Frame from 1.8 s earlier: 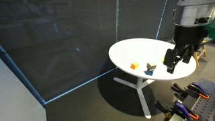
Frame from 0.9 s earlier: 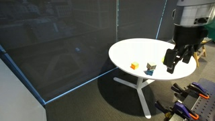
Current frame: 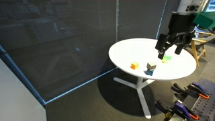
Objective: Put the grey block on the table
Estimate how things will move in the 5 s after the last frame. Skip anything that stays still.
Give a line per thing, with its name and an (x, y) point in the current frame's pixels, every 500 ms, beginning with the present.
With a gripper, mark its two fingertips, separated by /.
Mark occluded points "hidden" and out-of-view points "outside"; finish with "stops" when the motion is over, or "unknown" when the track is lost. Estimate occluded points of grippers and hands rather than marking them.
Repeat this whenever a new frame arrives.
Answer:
gripper: (176, 54)/(161, 58) (176, 48)/(159, 49) (174, 44)/(157, 43) (170, 42)/(154, 41) (165, 41)/(151, 41) (161, 41)/(148, 42) (160, 41)/(147, 42) (160, 41)/(147, 42) (159, 43)/(147, 44) (159, 48)/(148, 49) (159, 53)/(147, 54)

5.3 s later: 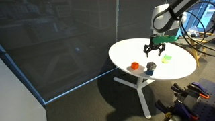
gripper: (159, 56)/(148, 57) (159, 57)/(148, 59) (156, 56)/(146, 57) (156, 56)/(146, 57) (156, 57)/(146, 58) (158, 59)/(148, 60) (160, 61)/(150, 62) (160, 61)/(150, 63) (160, 62)/(150, 63) stops

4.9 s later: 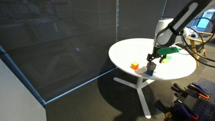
grey block: (152, 66) (152, 66) (152, 66) (152, 66) (152, 66) (152, 66) (152, 64) (155, 62) (157, 60) (160, 59) (163, 60)
gripper: (160, 63)/(150, 65) (159, 63)/(149, 64) (159, 63)/(149, 65) (159, 64)/(149, 66) (158, 66)/(150, 67) (156, 66)/(151, 67) (155, 64)/(150, 65) (157, 61)/(151, 62) (160, 60)/(154, 61) (165, 59)/(159, 60) (167, 61)/(161, 61)

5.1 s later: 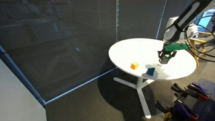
grey block: (164, 60) (164, 62) (163, 64) (163, 66) stops
gripper: (168, 61)/(161, 62) (167, 63)/(161, 64) (167, 66)/(161, 66) (167, 67)/(160, 67) (168, 66)/(158, 66) (167, 63)/(157, 64) (165, 59)/(155, 60) (160, 56)/(150, 56) (157, 54)/(147, 55) (154, 54)/(144, 56) (152, 55)/(142, 58)

